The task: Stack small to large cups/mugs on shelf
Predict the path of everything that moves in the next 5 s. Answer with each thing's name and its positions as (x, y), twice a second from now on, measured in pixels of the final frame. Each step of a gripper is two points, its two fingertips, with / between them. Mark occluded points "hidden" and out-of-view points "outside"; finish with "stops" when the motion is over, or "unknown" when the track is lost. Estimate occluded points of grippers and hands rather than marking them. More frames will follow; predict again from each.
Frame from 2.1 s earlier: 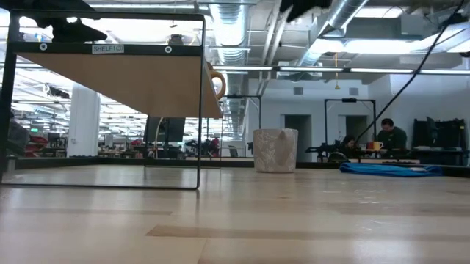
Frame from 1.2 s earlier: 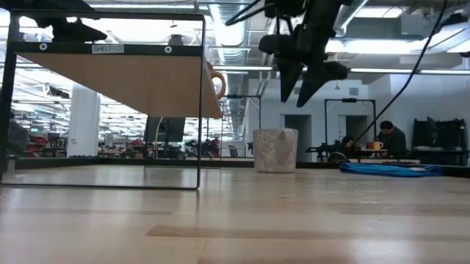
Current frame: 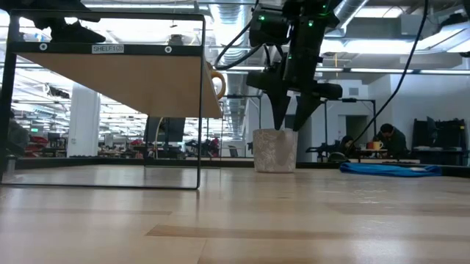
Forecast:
beige patterned mug: (275, 150) (275, 150) (270, 150) (272, 125) (281, 78) (252, 28) (216, 26) (198, 29) (188, 26) (181, 23) (180, 43)
robot's right gripper: (277, 129)/(295, 131) (275, 145)/(293, 145) (284, 146)/(288, 145) (302, 136)/(306, 136) (304, 70)/(308, 72) (282, 26)/(283, 29) (251, 25)/(251, 27) (235, 33)/(235, 36) (222, 31)/(222, 34) (218, 29)/(219, 33) (217, 48)/(218, 50)

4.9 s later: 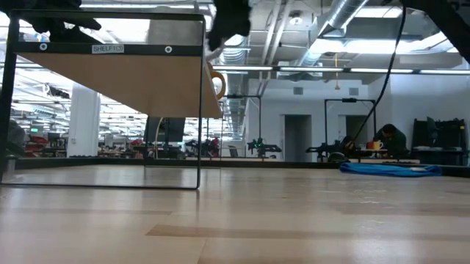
beige patterned mug: (178, 39) (183, 51) (184, 54) (191, 58) (192, 58) (188, 54) (182, 50) (174, 47) (177, 48) (194, 61) (195, 62)
robot's right gripper: (212, 45)/(212, 47) (214, 54)/(215, 56) (216, 56)/(217, 58) (223, 59)/(224, 61) (227, 60)/(227, 62) (221, 57)/(221, 59) (213, 54)/(214, 56) (207, 49)/(208, 52) (211, 51)/(211, 53) (226, 62)/(227, 64) (228, 64)/(229, 66)

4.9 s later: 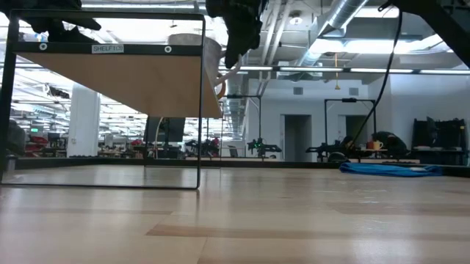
beige patterned mug: (195, 62) (194, 62) (185, 63) (181, 63) stops
robot's right gripper: (229, 64)/(229, 66) (224, 62)/(225, 66) (212, 57)/(214, 61) (207, 54)/(209, 58) (215, 59)/(217, 63) (230, 66)/(231, 69) (258, 64)/(258, 68) (264, 23)/(265, 28) (276, 1)/(277, 6) (279, 28)/(281, 34) (283, 32)/(283, 40)

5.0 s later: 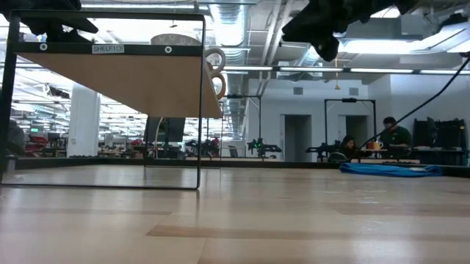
robot's left gripper: (100, 49)/(96, 33) (101, 41)/(95, 23) (82, 6)/outside outside outside outside outside outside outside outside outside
robot's right gripper: (283, 32)/(283, 40) (264, 38)/(264, 46) (262, 43)/(263, 50) (261, 41)/(263, 48) (260, 36)/(261, 44) stops

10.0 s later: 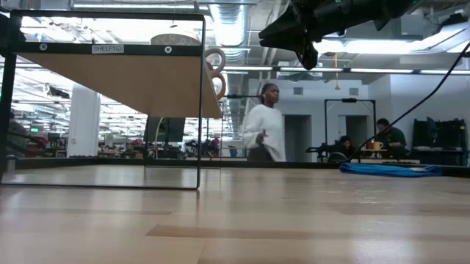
large black mug: hidden hidden hidden hidden hidden (115, 1) (139, 6) (161, 12) (154, 13) (154, 18) (159, 24)
robot's left gripper: outside outside outside outside outside outside (128, 5)/(128, 5) outside (113, 1)/(113, 1) (114, 6)/(114, 6) (120, 16)/(120, 16)
robot's right gripper: (260, 37)/(261, 44) (260, 37)/(261, 45) (260, 41)/(261, 48) (259, 37)/(260, 44) (256, 25)/(258, 32) (257, 32)/(259, 39) (262, 51)/(264, 57) stops

